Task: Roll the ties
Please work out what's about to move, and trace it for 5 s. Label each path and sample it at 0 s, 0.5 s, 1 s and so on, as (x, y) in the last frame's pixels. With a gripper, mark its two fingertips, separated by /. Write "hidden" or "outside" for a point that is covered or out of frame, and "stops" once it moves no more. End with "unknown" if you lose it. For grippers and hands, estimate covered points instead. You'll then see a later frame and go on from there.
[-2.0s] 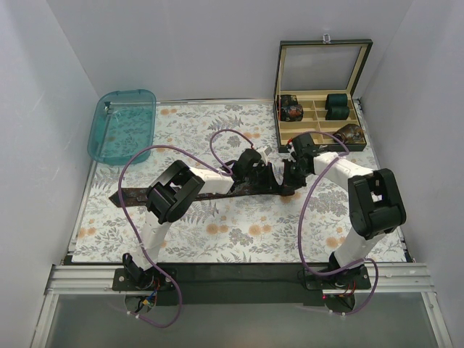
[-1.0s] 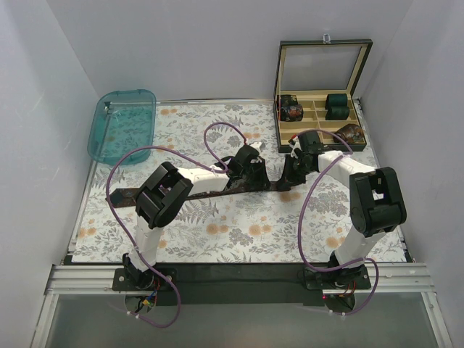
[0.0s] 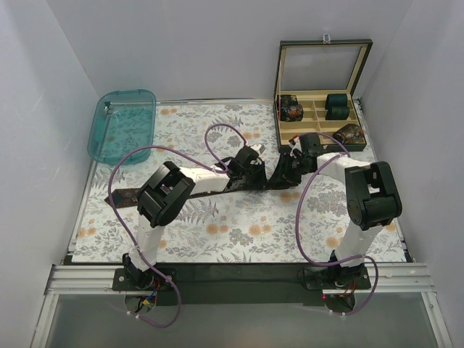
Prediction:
dark brown patterned tie: (192, 192) (192, 191) (191, 191) (191, 190) (190, 189) (190, 189) (190, 189) (189, 189) (189, 189) (195, 192) (201, 196)
robot's left gripper: (273, 187)/(274, 186) (268, 184)/(271, 181) (271, 179)/(275, 176) (272, 180)/(274, 179) (271, 177)/(271, 176) (272, 176)/(272, 175) (272, 175)/(272, 175) (272, 175)/(272, 174) (268, 175)/(273, 171) (250, 179)/(261, 174) (247, 204)/(259, 200)
robot's right gripper: (269, 182)/(276, 185) (267, 178)/(273, 182) (268, 174)/(271, 177) (269, 173)/(272, 176) (280, 169)/(289, 172) (280, 173)/(287, 175) (276, 173)/(281, 176) (274, 174)/(277, 176) (276, 176)/(276, 176) (282, 181)/(282, 181) (287, 182)/(287, 182)

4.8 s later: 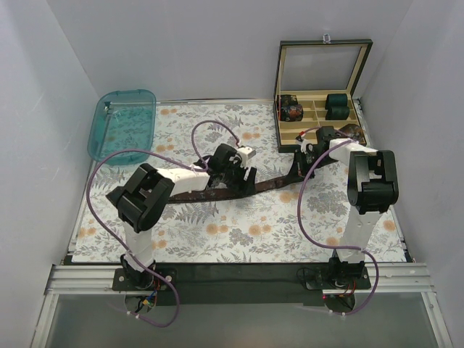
robot's left gripper: (250, 194)/(261, 190) (244, 197)/(260, 193) (242, 195)/(257, 191) (236, 194)/(250, 188) (232, 196)/(244, 187) (229, 197)/(238, 188) (229, 197)/(238, 189) (229, 196)/(239, 187) (229, 190)/(241, 180) (233, 182)/(246, 172) (247, 177)/(267, 169)
robot's right gripper: (285, 182)/(285, 182) (290, 183)/(290, 183) (301, 175)/(301, 175) (304, 172)/(304, 172) (301, 173)/(301, 173) (287, 180)/(287, 180) (278, 184)/(285, 181) (268, 185)/(278, 181) (266, 181)/(275, 178) (261, 178)/(271, 176) (277, 157)/(291, 157)

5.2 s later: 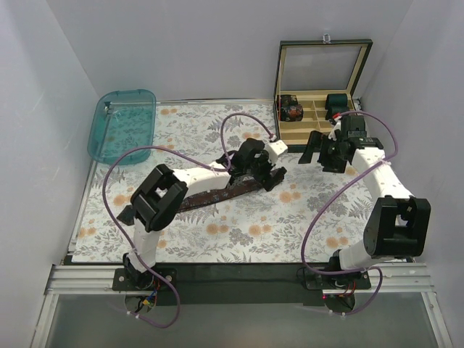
robot's left gripper: (267, 176)/(287, 179) (272, 179)/(288, 185) (279, 180)/(287, 183) (282, 184)/(285, 185) (274, 187)/(286, 191) (265, 170)/(280, 165) (247, 186)/(267, 184) (243, 191)/(261, 193) (247, 188)/(257, 189) (253, 196)/(259, 196) (243, 192)/(262, 186)
robot's right gripper: (300, 162)/(320, 168) (304, 163)/(323, 170) (302, 163)/(321, 171) (298, 167)/(314, 174) (293, 169)/(307, 175) (287, 167)/(299, 173) (279, 169)/(290, 173) stops

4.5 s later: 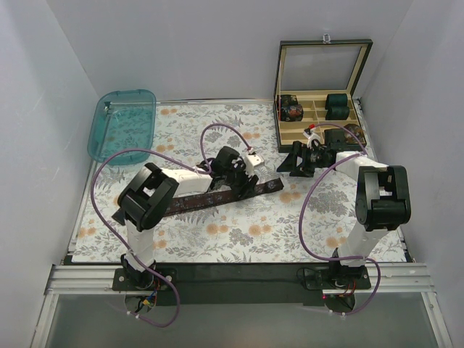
dark brown patterned tie: (196, 202) (196, 202) (196, 202) (196, 202) (196, 202) (196, 202) (196, 202) (196, 202) (200, 201) (209, 199) (216, 197)
robot's left gripper: (252, 196)/(259, 197) (245, 190)/(263, 183) (264, 187)/(274, 174) (271, 188)/(276, 181) (272, 186)/(276, 182) (271, 186)/(275, 182) (271, 187)/(274, 183) (271, 186)/(273, 184) (270, 187)/(275, 182) (249, 186)/(261, 175) (229, 197)/(245, 183)
robot's right gripper: (278, 169)/(288, 173) (280, 171)/(291, 174) (281, 172)/(291, 176) (280, 176)/(291, 180) (280, 175)/(289, 180) (276, 179)/(285, 184) (274, 182)/(280, 186) (272, 183)/(276, 186) (275, 186)/(275, 186) (290, 176)/(290, 176) (295, 171)/(295, 171)

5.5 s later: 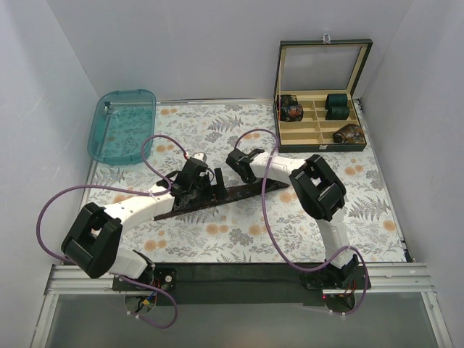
dark brown patterned tie: (217, 196) (215, 197) (212, 198) (209, 198) (204, 199) stops
robot's left gripper: (213, 203)/(227, 185) (213, 203)/(227, 185) (215, 201)/(229, 183) (231, 192)/(243, 172) (253, 183)/(269, 166) (266, 176)/(283, 177) (271, 186)/(287, 192) (271, 186)/(282, 192) (277, 188)/(281, 191) (269, 184)/(287, 191) (264, 168)/(282, 161)
robot's right gripper: (279, 184)/(279, 183) (270, 188)/(278, 182) (260, 188)/(270, 182) (262, 174)/(282, 169) (282, 183)/(299, 185) (293, 178)/(312, 182) (295, 182)/(314, 187) (295, 183)/(314, 188) (294, 184)/(312, 190) (293, 185)/(311, 191) (292, 170)/(309, 175)

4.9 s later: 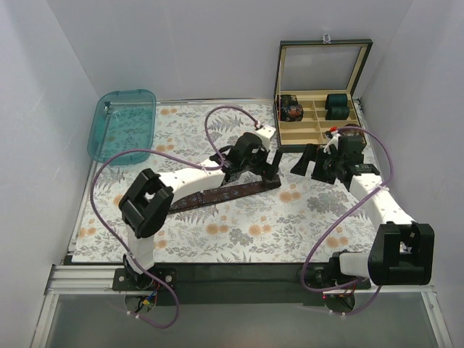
dark brown patterned tie: (204, 199) (204, 199) (204, 199) (204, 199) (204, 199) (202, 199) (202, 199) (202, 199) (206, 197) (222, 194) (233, 192)
robot's left gripper: (263, 169)/(283, 163) (273, 170)/(277, 165) (274, 177)/(275, 176) (273, 174)/(274, 173) (272, 179)/(273, 178) (267, 181)/(267, 180) (264, 181)/(264, 180) (263, 182)/(263, 181) (245, 184)/(255, 170) (221, 191)/(233, 178) (214, 198)/(226, 185)
robot's right gripper: (292, 170)/(310, 176) (287, 171)/(302, 177) (283, 173)/(297, 180) (282, 174)/(294, 180) (279, 174)/(291, 179) (271, 177)/(280, 181) (264, 181)/(269, 183) (263, 183)/(264, 184) (270, 180)/(271, 180) (290, 172)/(291, 171) (296, 171)/(297, 170)

